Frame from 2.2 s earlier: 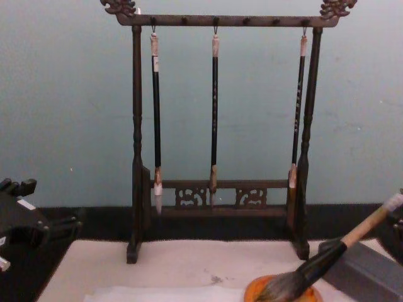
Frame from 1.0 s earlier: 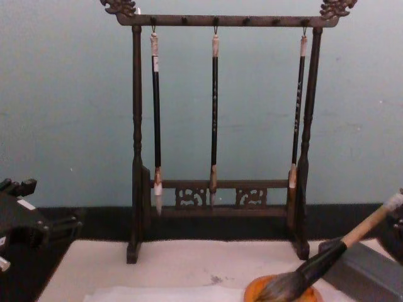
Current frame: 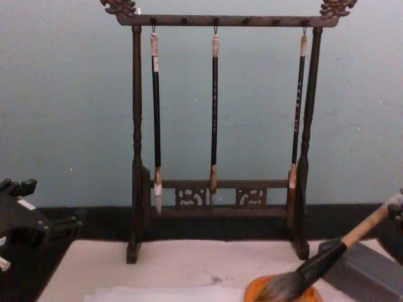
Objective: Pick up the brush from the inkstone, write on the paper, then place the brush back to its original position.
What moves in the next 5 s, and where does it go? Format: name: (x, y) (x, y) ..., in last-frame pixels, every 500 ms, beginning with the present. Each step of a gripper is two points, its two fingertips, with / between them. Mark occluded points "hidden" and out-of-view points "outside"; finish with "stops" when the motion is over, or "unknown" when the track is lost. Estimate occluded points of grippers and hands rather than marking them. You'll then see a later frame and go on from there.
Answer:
large calligraphy brush with wooden handle: (326, 256) (326, 256) (326, 256) (326, 256) (326, 256) (326, 256) (326, 256) (326, 251) (326, 244) (324, 217) (317, 186)
right gripper: (390, 211)/(402, 236) outside outside (376, 189)/(398, 212) (357, 188)/(388, 213) (355, 187)/(386, 213) (358, 195)/(382, 209) (360, 194)/(375, 202) (360, 185)/(367, 193) (349, 142)/(355, 150) (324, 92)/(329, 96)

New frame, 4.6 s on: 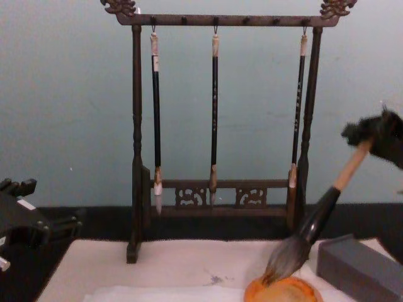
large calligraphy brush with wooden handle: (323, 211) (316, 179) (303, 177) (271, 196) (233, 226) (235, 250) (230, 250) (221, 244) (212, 238) (219, 258) (233, 257)
right gripper: (346, 131)/(351, 138) (318, 82)/(323, 86) (296, 73)/(300, 76) (258, 93)/(263, 96) (214, 121)/(218, 124) (215, 150)/(218, 154) (210, 147)/(213, 151) (201, 137)/(205, 140) (191, 126)/(196, 129) (198, 152)/(202, 155) (212, 155)/(217, 159)

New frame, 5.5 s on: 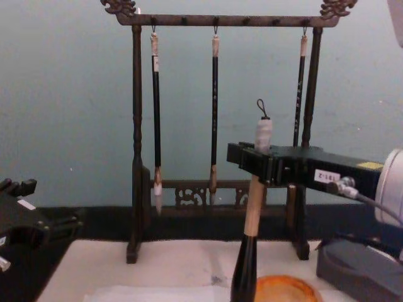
large calligraphy brush with wooden handle: (248, 250) (253, 214) (259, 177) (307, 184) (325, 219) (326, 235) (326, 246) (326, 255) stops
right gripper: (229, 151)/(233, 154) (241, 113)/(245, 116) (253, 75)/(258, 78) (327, 97)/(333, 105) (356, 148)/(362, 157) (360, 172)/(366, 182) (361, 189)/(367, 198) (362, 203)/(368, 211) (359, 196)/(379, 212) (360, 188)/(391, 212) (380, 182)/(397, 210)

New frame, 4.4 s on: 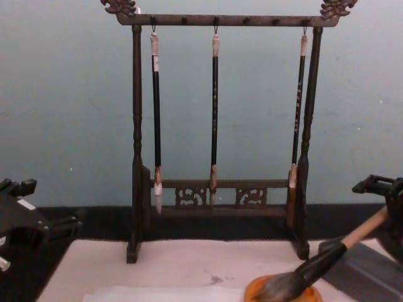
right gripper: (356, 189)/(390, 213) (376, 183)/(396, 210) (397, 177)/(402, 208) (370, 196)/(402, 219) (366, 219)/(402, 242) (370, 223)/(402, 248) stops

